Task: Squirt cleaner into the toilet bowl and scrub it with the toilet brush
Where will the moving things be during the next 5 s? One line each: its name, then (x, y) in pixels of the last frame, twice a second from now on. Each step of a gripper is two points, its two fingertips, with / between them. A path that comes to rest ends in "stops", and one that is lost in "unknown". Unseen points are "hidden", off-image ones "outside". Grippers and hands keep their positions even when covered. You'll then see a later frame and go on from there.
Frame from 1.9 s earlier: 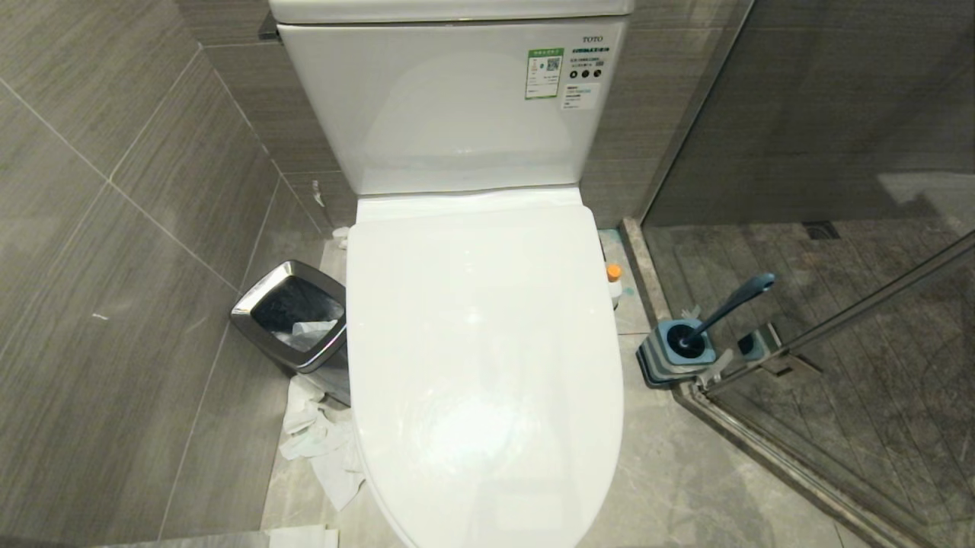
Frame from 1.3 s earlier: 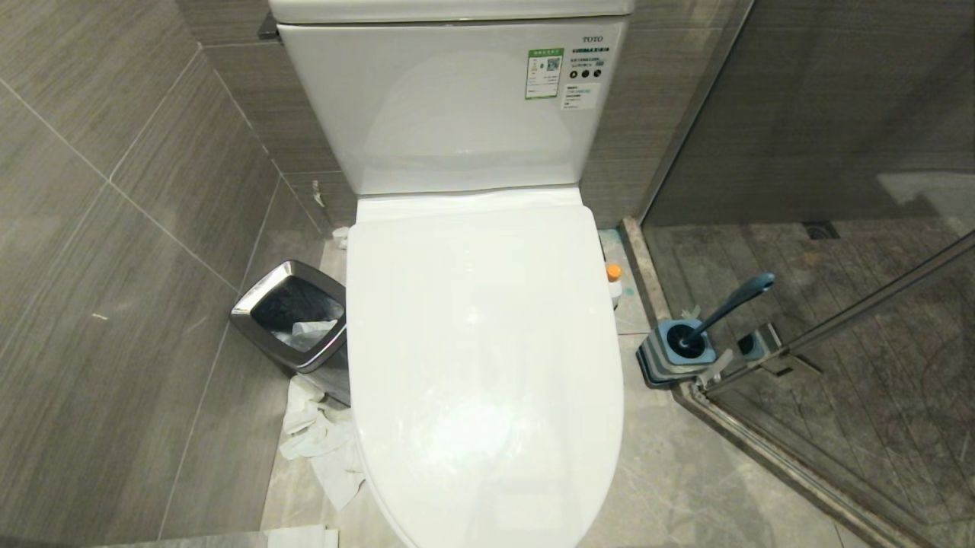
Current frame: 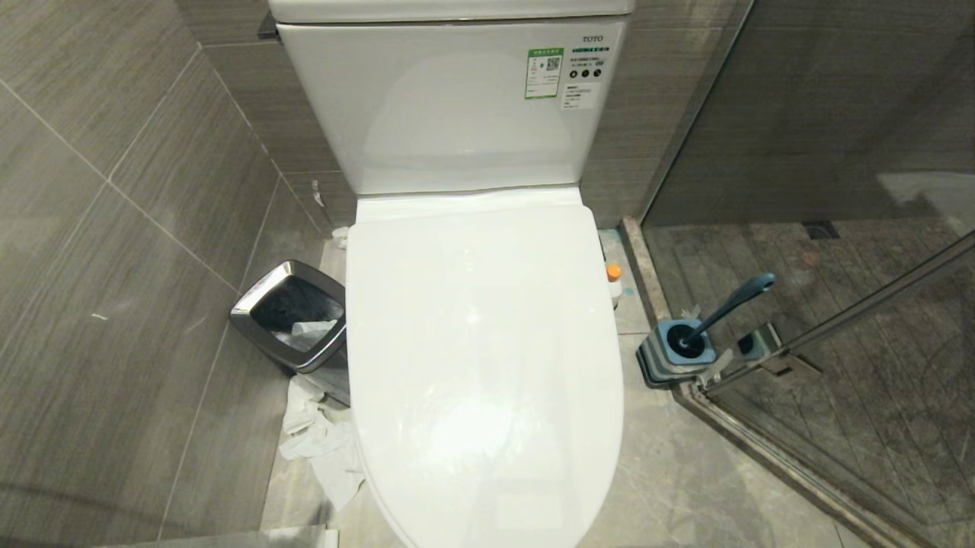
robot's left gripper: outside (203, 300)/(205, 301) (297, 331)/(298, 332) (325, 399)/(330, 400) (332, 418)/(343, 422) (342, 368)/(357, 380) (330, 367)/(348, 375) (347, 386)/(366, 395) (354, 393)/(373, 403) (359, 401)/(378, 414) (367, 411)/(386, 429)

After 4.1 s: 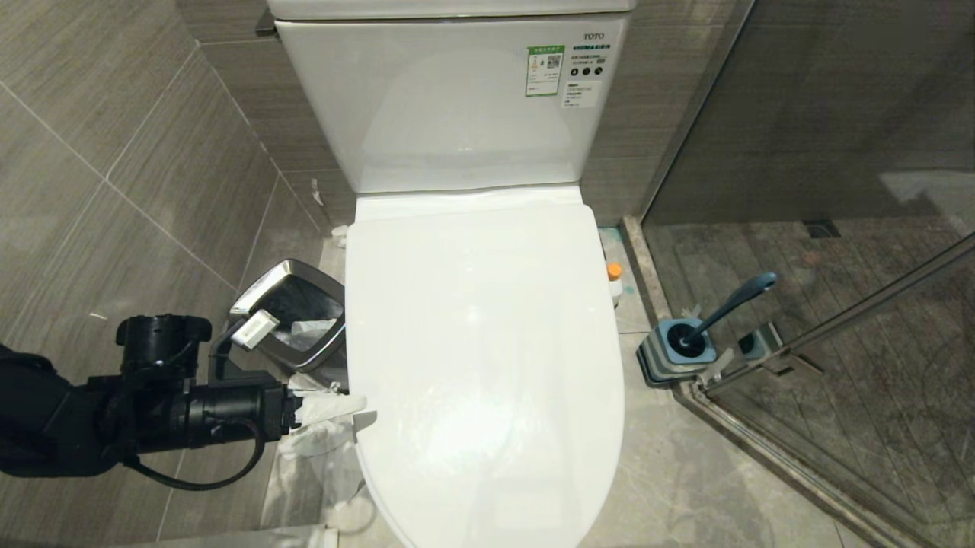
white toilet lid: (484, 378) (484, 378) (486, 378) (488, 378) (494, 379) (492, 377) (491, 372) (489, 350) (488, 321) (487, 291) (485, 256)
white toilet seat: hidden hidden hidden hidden hidden (491, 388) (491, 386) (489, 368) (488, 341) (487, 313) (485, 280)
robot's left gripper: (354, 394)/(373, 404) (360, 403)/(379, 416) (369, 413)/(388, 433) (387, 424)/(406, 449) (397, 419)/(407, 430) (406, 419)/(408, 426) (399, 418)/(396, 434) (401, 382)/(389, 409) (394, 379)/(376, 392) (382, 363)/(348, 345) (384, 316)/(328, 310)

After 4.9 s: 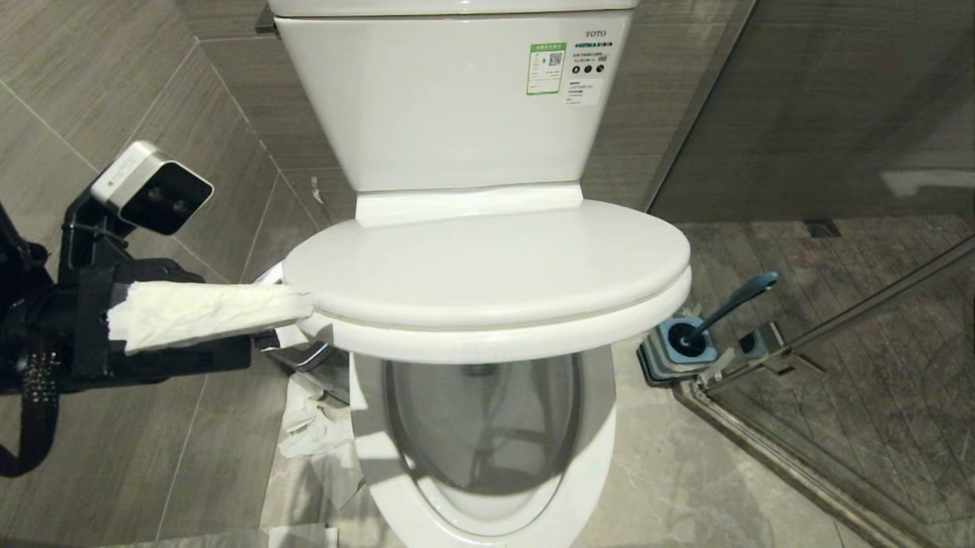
white toilet lid: (486, 265) (478, 197) (472, 152) (468, 117) (464, 82) (461, 72) stops
white toilet seat: (486, 289) (479, 217) (474, 168) (469, 131) (464, 93) (461, 80) stops
robot's left gripper: (384, 321)/(329, 315) (376, 254)/(287, 196) (362, 184)/(225, 88) (369, 82)/outside (366, 34)/outside (367, 20)/outside (364, 3)/outside (370, 13)/outside (372, 25)/outside outside (289, 101)/outside

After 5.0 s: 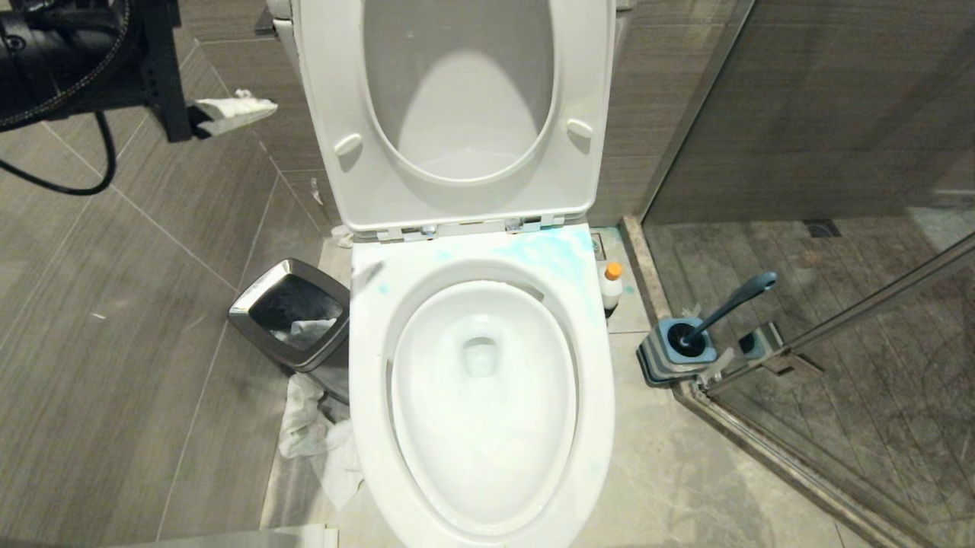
robot's left gripper: (289, 101)/outside (127, 42)/(211, 33) outside outside outside outside outside outside outside outside outside

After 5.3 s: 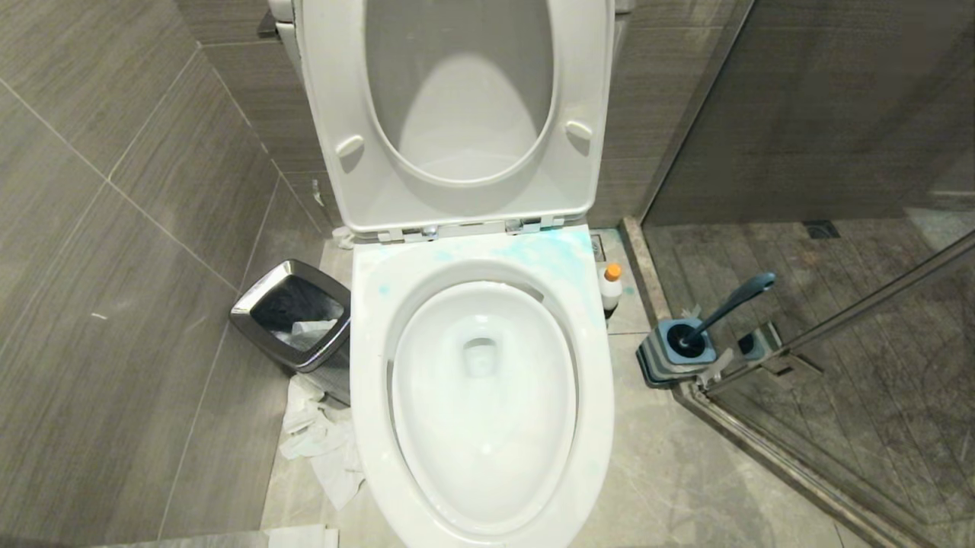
white toilet lid: (457, 72) (454, 53) (448, 30) (440, 17) (432, 6) (413, 2) hidden hidden hidden hidden hidden
white toilet seat: (457, 76) (454, 60) (448, 43) (440, 31) (431, 19) (406, 5) (224, 3) (198, 3) stops
cleaner bottle with orange cap: (609, 291) (616, 271) (628, 247) (646, 216) (667, 186) (703, 150) hidden hidden hidden hidden hidden
robot's right gripper: outside outside outside outside outside outside outside outside outside (889, 398)/(891, 397) (735, 283)/(736, 283)

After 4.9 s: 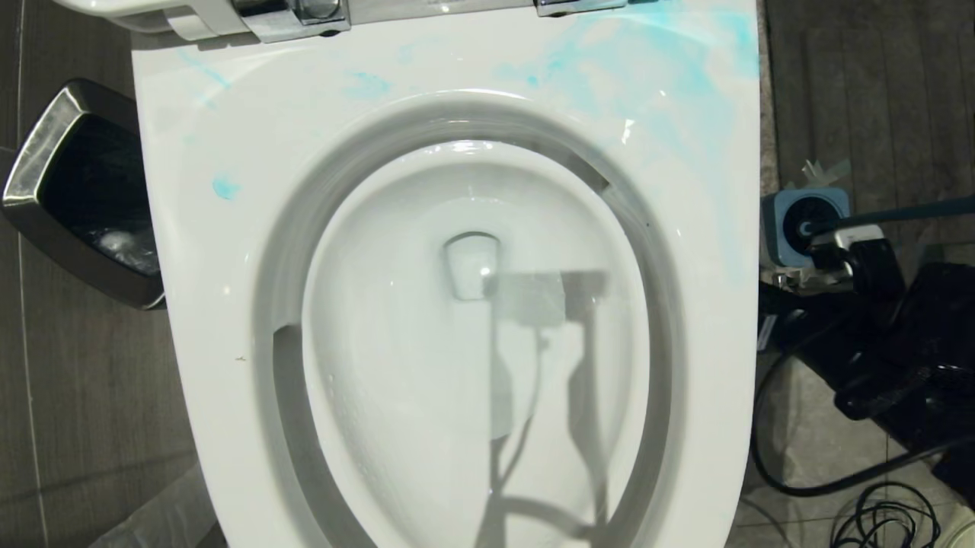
robot's right gripper: (745, 290)/(747, 290) (717, 279)/(718, 278) (684, 262)/(726, 254) (658, 214)/(718, 206) (639, 171)/(705, 161) (627, 148)/(695, 133) (635, 140)/(689, 127) (644, 142)/(679, 133) (692, 120)/(733, 113) (778, 118)/(831, 111) (894, 66)/(964, 57)

